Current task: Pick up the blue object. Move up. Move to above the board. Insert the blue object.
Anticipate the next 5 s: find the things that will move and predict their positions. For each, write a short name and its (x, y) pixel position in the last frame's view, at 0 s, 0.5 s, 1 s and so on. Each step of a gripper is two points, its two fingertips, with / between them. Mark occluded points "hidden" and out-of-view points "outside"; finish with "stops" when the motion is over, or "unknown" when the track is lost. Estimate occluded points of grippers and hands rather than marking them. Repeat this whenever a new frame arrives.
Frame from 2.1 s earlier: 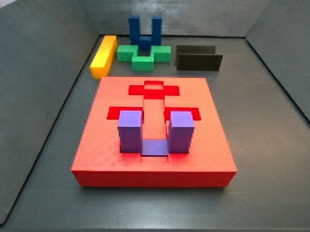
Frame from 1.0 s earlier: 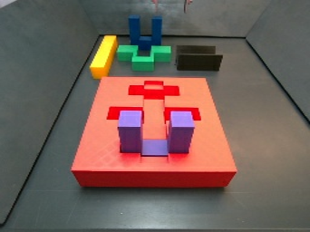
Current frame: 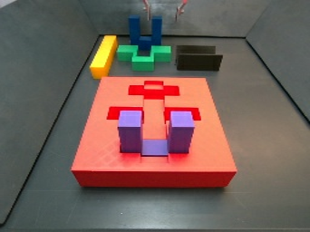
blue U-shaped block: (145, 34) (146, 33) (146, 33) (146, 32) (146, 31) (146, 28) (146, 14) (147, 0) hidden hidden hidden
gripper: (176, 20)/(149, 18) (171, 26)/(145, 24) (165, 29)/(149, 27) (163, 27)/(152, 26) (163, 28)/(152, 27) (163, 27)/(152, 26) (164, 12)/(151, 11) outside outside outside outside

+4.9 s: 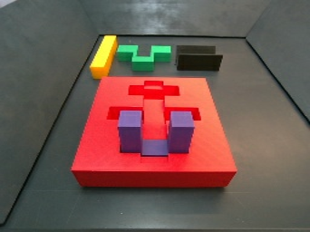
blue U-shaped block: hidden (129, 1) (141, 3) (161, 7) (174, 16) (177, 34) (171, 47) (164, 55) (157, 64) (158, 67) (158, 67)
gripper: outside outside outside outside outside (208, 21)/(185, 22) (200, 36)/(179, 36) (190, 51)/(170, 51) (184, 58)/(164, 58) (187, 59)/(167, 59) (187, 60)/(167, 59)

